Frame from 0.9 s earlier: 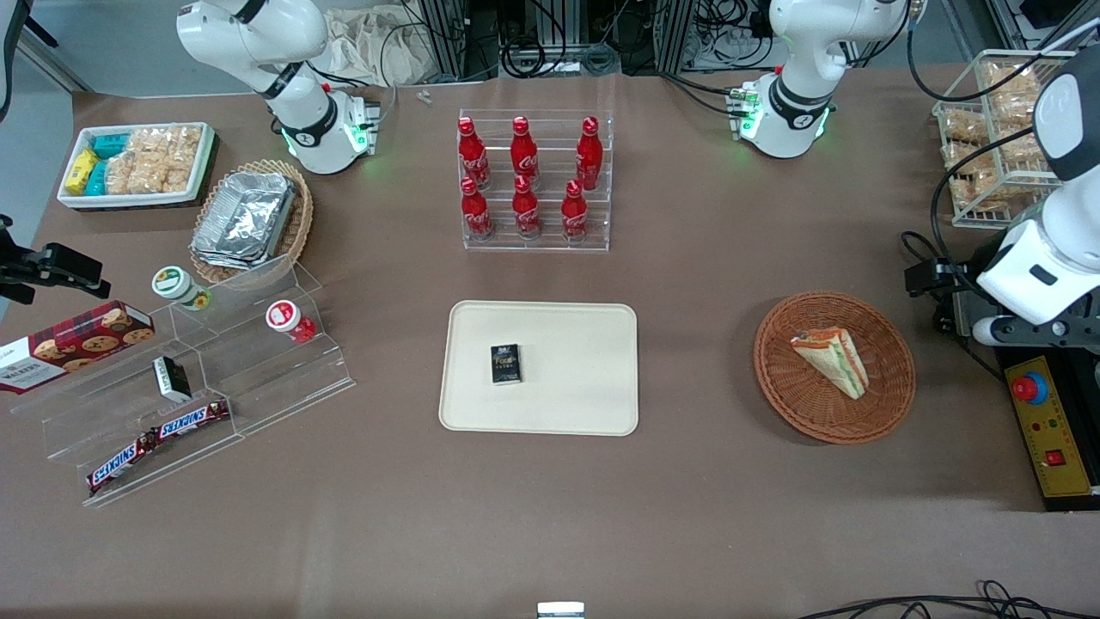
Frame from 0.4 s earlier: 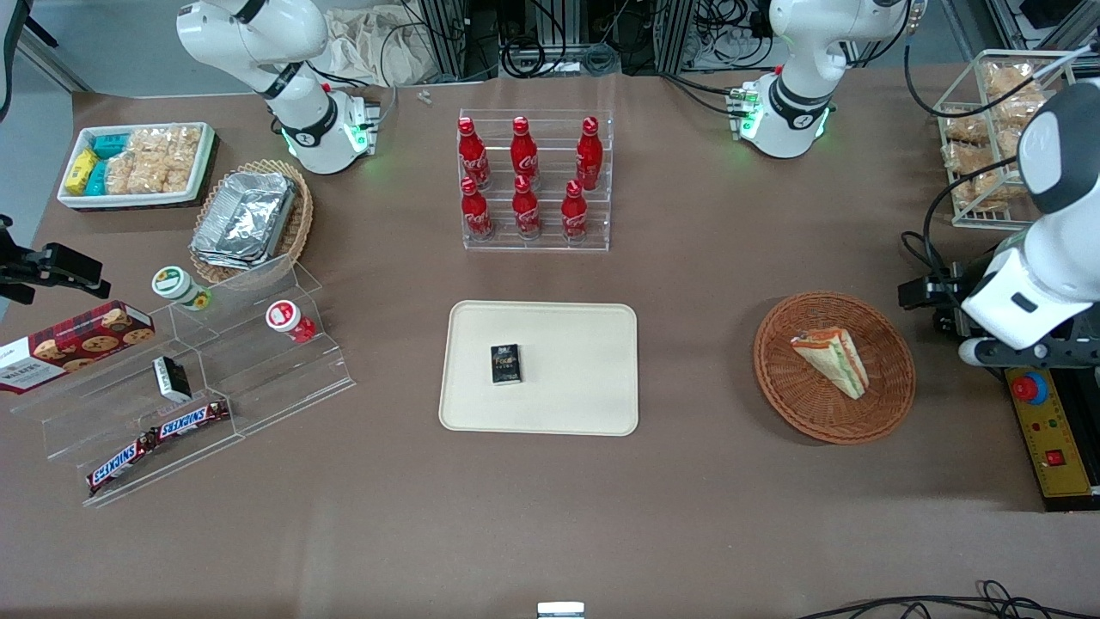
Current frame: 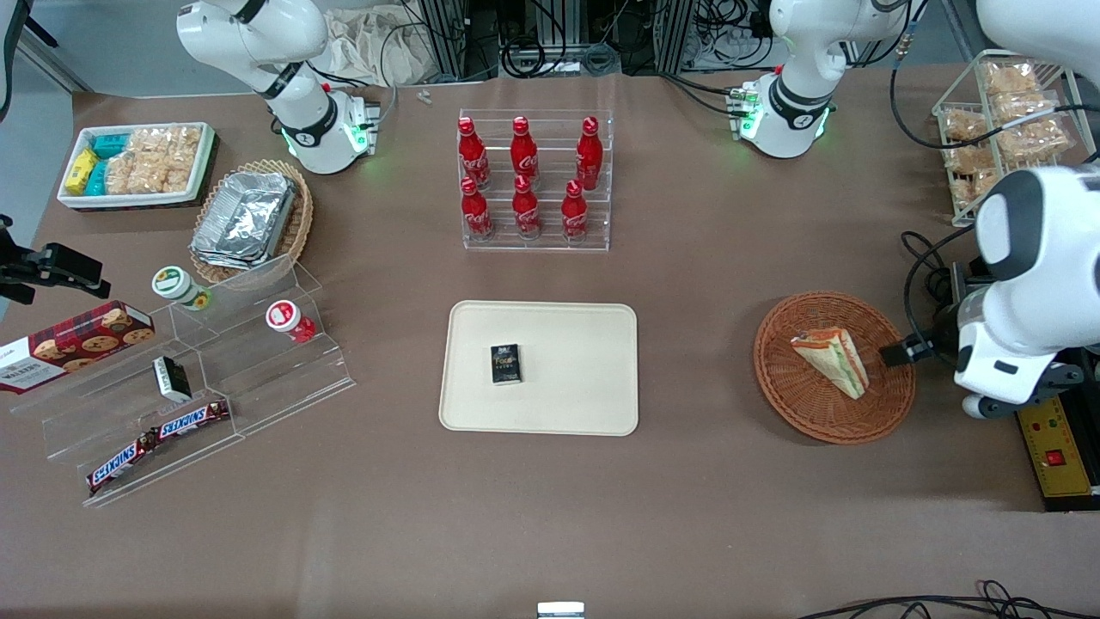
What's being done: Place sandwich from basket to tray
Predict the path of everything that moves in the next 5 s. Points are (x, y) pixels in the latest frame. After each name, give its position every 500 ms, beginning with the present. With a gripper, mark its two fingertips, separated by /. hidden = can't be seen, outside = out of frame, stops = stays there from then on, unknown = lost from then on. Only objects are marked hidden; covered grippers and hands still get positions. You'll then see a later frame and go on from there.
wrapped triangular sandwich: (832, 359) (832, 359) (832, 359) (832, 359) (832, 359) (846, 359) hidden hidden hidden hidden (610, 368)
gripper: (892, 363)/(946, 339) (858, 382)/(889, 343) (844, 373)/(873, 336) (834, 374)/(862, 338) (826, 374)/(845, 346) (846, 369)/(856, 355) (800, 358)/(809, 351) (644, 339)/(654, 337) (608, 357)/(617, 356) (598, 368)/(624, 364) (638, 369)/(690, 357)

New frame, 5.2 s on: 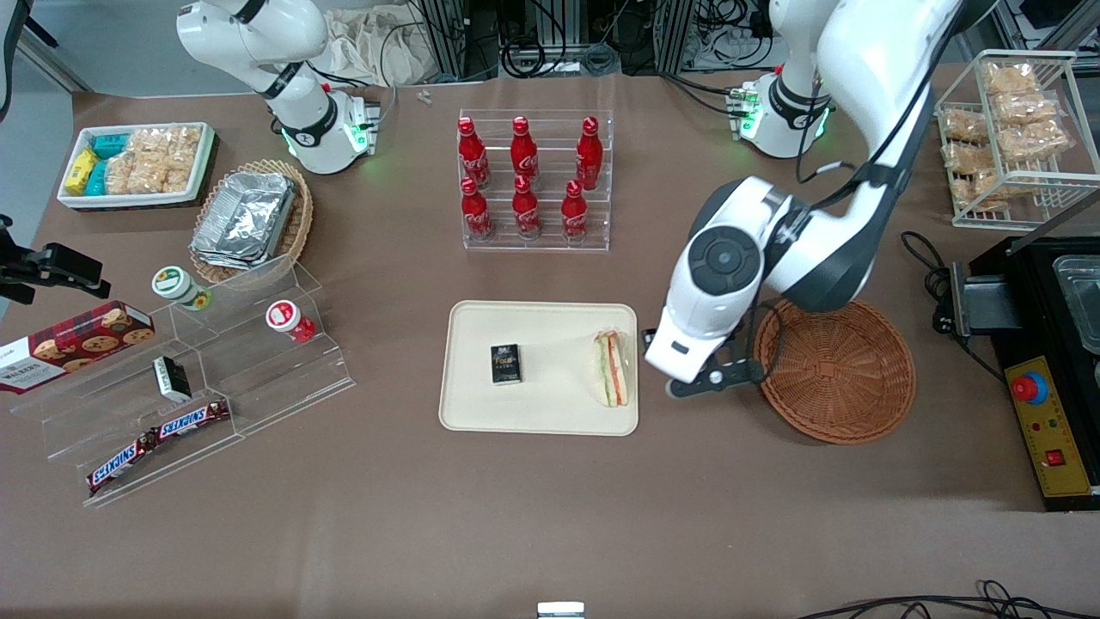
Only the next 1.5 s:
gripper: (662, 358)/(715, 344) (714, 337)/(771, 325) (812, 328)/(874, 322) (897, 315)/(962, 316)

